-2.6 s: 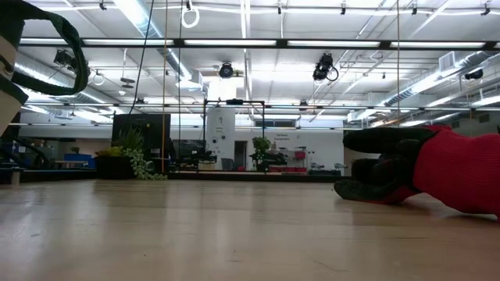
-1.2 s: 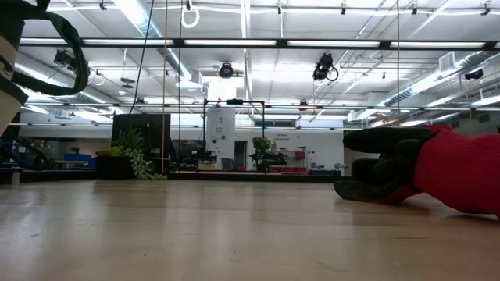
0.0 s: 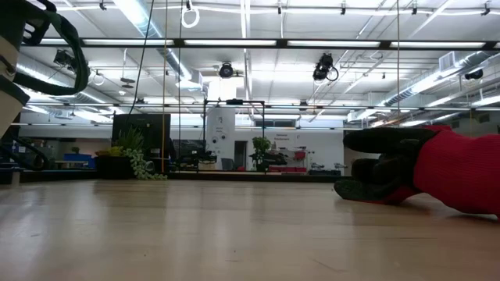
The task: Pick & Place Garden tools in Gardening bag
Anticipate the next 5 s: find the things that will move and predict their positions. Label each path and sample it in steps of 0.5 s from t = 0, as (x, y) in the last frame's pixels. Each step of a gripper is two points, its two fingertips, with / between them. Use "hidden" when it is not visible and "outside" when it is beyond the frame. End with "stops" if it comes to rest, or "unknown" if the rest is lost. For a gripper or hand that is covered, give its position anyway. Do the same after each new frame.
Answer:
robot's right gripper: outside outside outside outside outside outside outside outside outside outside (334, 17)/(334, 17)

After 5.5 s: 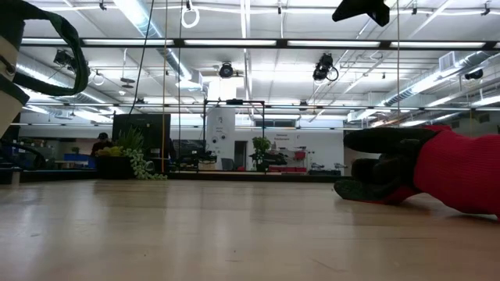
robot's right gripper: (334, 19)/(334, 19) (334, 17)/(334, 17) (334, 18)/(334, 18) (335, 26)/(335, 26) (349, 50)/(349, 50) (342, 70)/(342, 70) (351, 83)/(354, 84) (353, 96)/(366, 99) (351, 112)/(376, 115) (350, 126)/(382, 127) (350, 137)/(383, 136)

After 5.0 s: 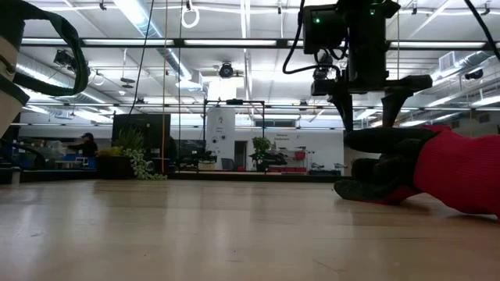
red and black gardening glove: (426, 169) (426, 169) (426, 169) (426, 169) (426, 169) (426, 169) (428, 170) (431, 171) (424, 171) (414, 169) (405, 164)
robot's right gripper: (350, 137)/(383, 136) (358, 167)/(394, 167) (362, 184)/(399, 188) (357, 183)/(392, 187) (359, 183)/(392, 187) (366, 184)/(386, 187) (370, 185)/(381, 186) (370, 185)/(380, 186) (363, 182)/(372, 183) (352, 153)/(358, 155) (347, 130)/(352, 132)

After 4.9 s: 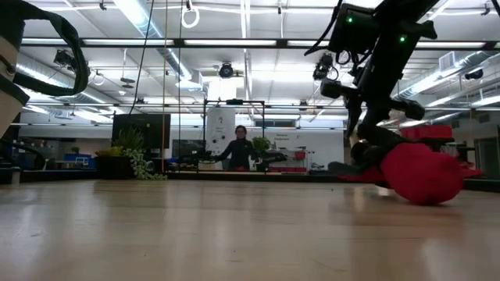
red and black gardening glove: (404, 166) (409, 155) (413, 149) (419, 159) (424, 171) stops
small wooden-handled hand rake: (360, 153) (355, 130) (334, 97) (321, 73) (309, 48) (298, 18) (299, 3) hidden hidden hidden hidden
robot's right gripper: (347, 135)/(353, 136) (340, 109)/(344, 111) (319, 76)/(323, 79) (303, 46)/(305, 50) (297, 26)/(299, 30) outside outside outside outside outside outside

